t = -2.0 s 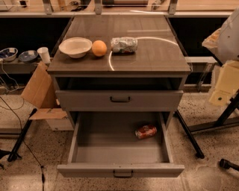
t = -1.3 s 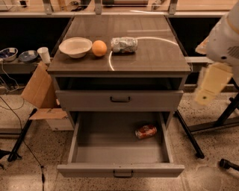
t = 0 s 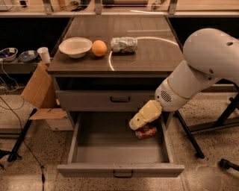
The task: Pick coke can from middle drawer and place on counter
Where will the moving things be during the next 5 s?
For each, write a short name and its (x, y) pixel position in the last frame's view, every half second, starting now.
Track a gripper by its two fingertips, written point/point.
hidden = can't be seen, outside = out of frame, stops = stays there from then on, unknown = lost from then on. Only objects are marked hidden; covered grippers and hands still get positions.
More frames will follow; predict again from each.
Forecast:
robot gripper with yellow fingers: (132, 127)/(169, 98) (131, 125)/(170, 103) (131, 123)/(175, 111) (133, 121)/(181, 120) (132, 118)/(182, 127) (126, 114)/(173, 130) (119, 113)/(162, 131) (118, 113)/(160, 131) (118, 115)/(158, 133) (119, 117)/(156, 135) (122, 120)/(156, 140)

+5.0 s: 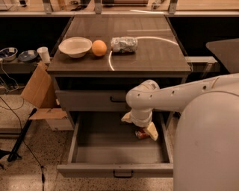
robot gripper with yellow fingers: (122, 120)/(156, 140) (124, 122)/(155, 144) (125, 123)/(154, 145) (126, 123)/(153, 146) (127, 123)/(152, 147) (126, 122)/(151, 147) (129, 120)/(150, 146) (131, 120)/(151, 146) (134, 120)/(152, 146) (137, 122)/(152, 144) (142, 127)/(150, 139)

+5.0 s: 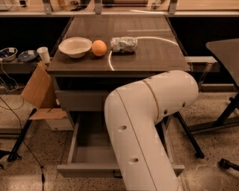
red coke can: hidden hidden hidden (152, 132) (155, 131) (161, 129) (166, 125) (170, 123) (172, 122) (173, 120) (174, 119)
robot gripper with yellow fingers: (142, 127)/(150, 139) (143, 127)/(150, 138) (144, 127)/(151, 138) (147, 126)/(156, 137) (150, 125)/(162, 136) (155, 123)/(168, 135) (159, 120)/(173, 131) (161, 118)/(177, 129) (163, 117)/(180, 127) (164, 115)/(181, 125) (165, 114)/(183, 123)

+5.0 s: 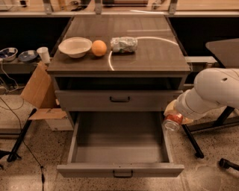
red coke can: (174, 119) (169, 110) (161, 99) (162, 87) (163, 75) (162, 65) (155, 58) (152, 56) (151, 56) (151, 56) (153, 56)
robot gripper with yellow fingers: (165, 114)/(183, 123) (159, 104)/(178, 114) (150, 93)/(171, 103) (152, 81)/(172, 91) (154, 68)/(174, 79) (153, 57)/(172, 69) (146, 51)/(165, 61) (144, 49)/(162, 60) (143, 48)/(160, 59) (141, 47)/(163, 62) (133, 39)/(173, 67)

